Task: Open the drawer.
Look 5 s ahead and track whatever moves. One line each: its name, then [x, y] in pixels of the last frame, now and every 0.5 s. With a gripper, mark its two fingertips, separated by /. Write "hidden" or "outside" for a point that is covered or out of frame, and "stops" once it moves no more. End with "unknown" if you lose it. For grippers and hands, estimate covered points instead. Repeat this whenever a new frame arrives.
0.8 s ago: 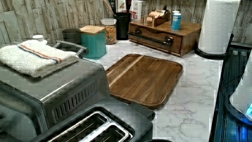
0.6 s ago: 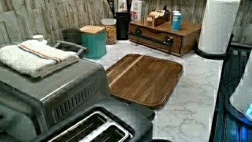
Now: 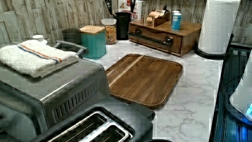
black robot gripper: [111, 15]/[132, 12] [115, 17]/[134, 14] [123, 21]/[140, 18] [131, 26]/[146, 21] [137, 32]/[150, 26] [139, 41]/[151, 33] [138, 45]/[150, 37] [141, 46]/[152, 38] [142, 48]/[153, 40] [137, 48]/[149, 41] [134, 49]/[146, 42]

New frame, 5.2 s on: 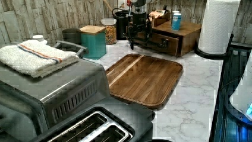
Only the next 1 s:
wooden drawer with black handle: [157, 38] [148, 41] [142, 44]
black robot gripper: [132, 50]/[144, 42] [121, 54]/[135, 47] [113, 58]/[127, 51]

